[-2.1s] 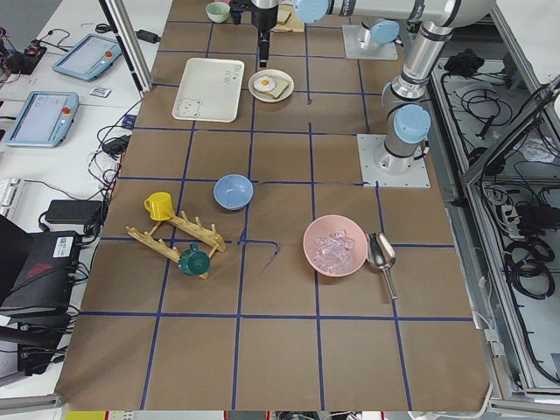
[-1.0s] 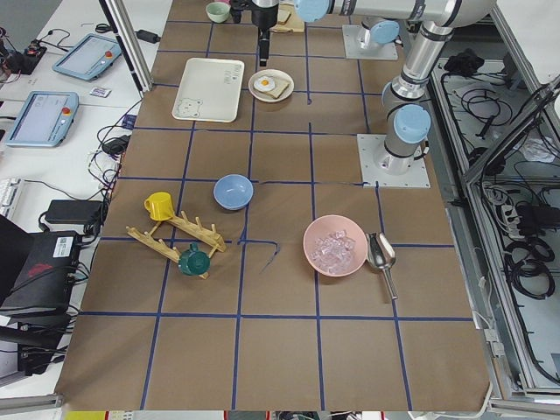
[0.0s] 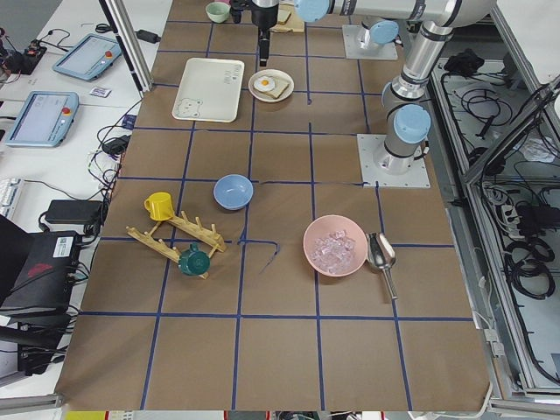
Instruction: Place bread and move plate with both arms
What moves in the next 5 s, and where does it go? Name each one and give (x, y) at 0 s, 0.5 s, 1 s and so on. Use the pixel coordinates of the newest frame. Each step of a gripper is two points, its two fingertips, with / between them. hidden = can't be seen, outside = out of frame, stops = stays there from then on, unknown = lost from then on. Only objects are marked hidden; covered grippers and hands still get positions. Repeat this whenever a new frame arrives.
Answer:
robot's left gripper: (263, 67)/(262, 49) (263, 67)/(262, 49) (263, 67)/(263, 49) (264, 68)/(263, 50) (264, 68)/(263, 50) (264, 68)/(263, 50) (266, 66)/(265, 48) (271, 61)/(269, 43) (264, 62)/(262, 44) (256, 70)/(252, 51) (262, 80)/(257, 61)
robot's right gripper: outside outside (262, 2)/outside (264, 13)/(269, 2) (266, 17)/(270, 10) (267, 19)/(272, 12) (268, 20)/(271, 14) (269, 18)/(269, 18) (268, 12)/(268, 12) (267, 1)/(267, 0) (264, 10)/(264, 10)

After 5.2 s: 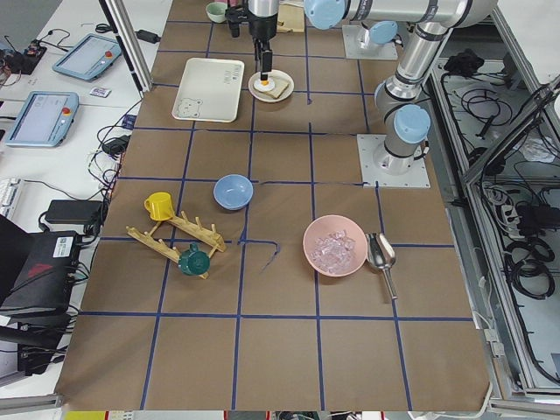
bread slice with brown crust: (277, 27) (273, 60) (272, 69) (271, 76) stops
robot's left gripper: (265, 80)/(260, 62) (261, 84)/(256, 65) (256, 76)/(251, 58) (250, 63)/(249, 46) (255, 67)/(255, 50) (258, 67)/(258, 49) (259, 70)/(258, 52) (262, 75)/(261, 57) (264, 83)/(262, 66) (274, 98)/(270, 82) (279, 107)/(275, 91)
robot's right gripper: (263, 24)/(263, 23) (263, 56)/(264, 56) (265, 69)/(265, 68) (265, 73)/(265, 72) (259, 76)/(263, 72) (252, 61)/(260, 54) (258, 19)/(263, 7) (265, 3)/outside outside outside outside

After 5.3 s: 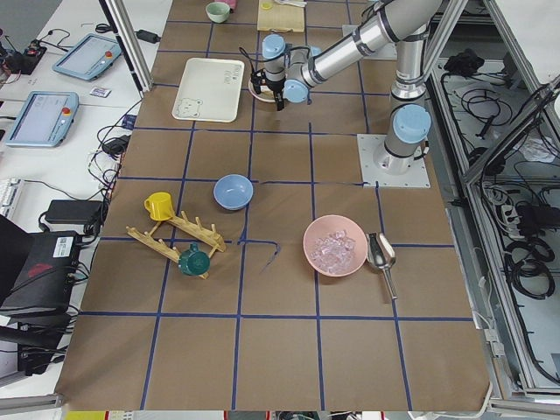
round cream plate: (271, 86) (270, 87) (270, 87) (258, 80) (244, 71) (230, 63) (214, 69) (212, 76) (214, 80) stops
robot's left gripper: (280, 109)/(276, 95) (278, 110)/(275, 99) (276, 105)/(275, 103) (271, 99)/(271, 98) (257, 87)/(257, 86) (230, 77)/(230, 76) (215, 84)/(214, 83) (216, 96)/(216, 95) (216, 99)/(214, 90) (227, 92)/(224, 74) (250, 65)/(246, 46)

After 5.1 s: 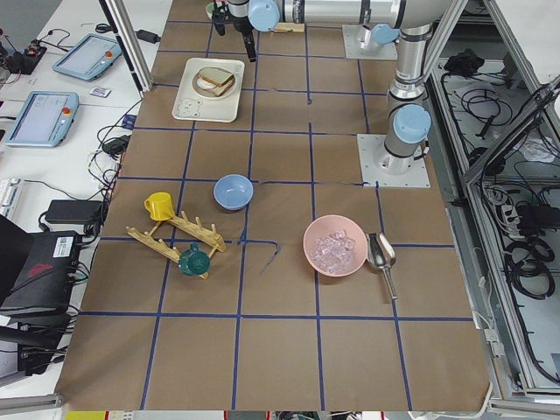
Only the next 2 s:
robot's left gripper: (253, 62)/(249, 42) (271, 53)/(266, 34) (278, 61)/(277, 44) (268, 59)/(268, 43) (267, 58)/(267, 42)

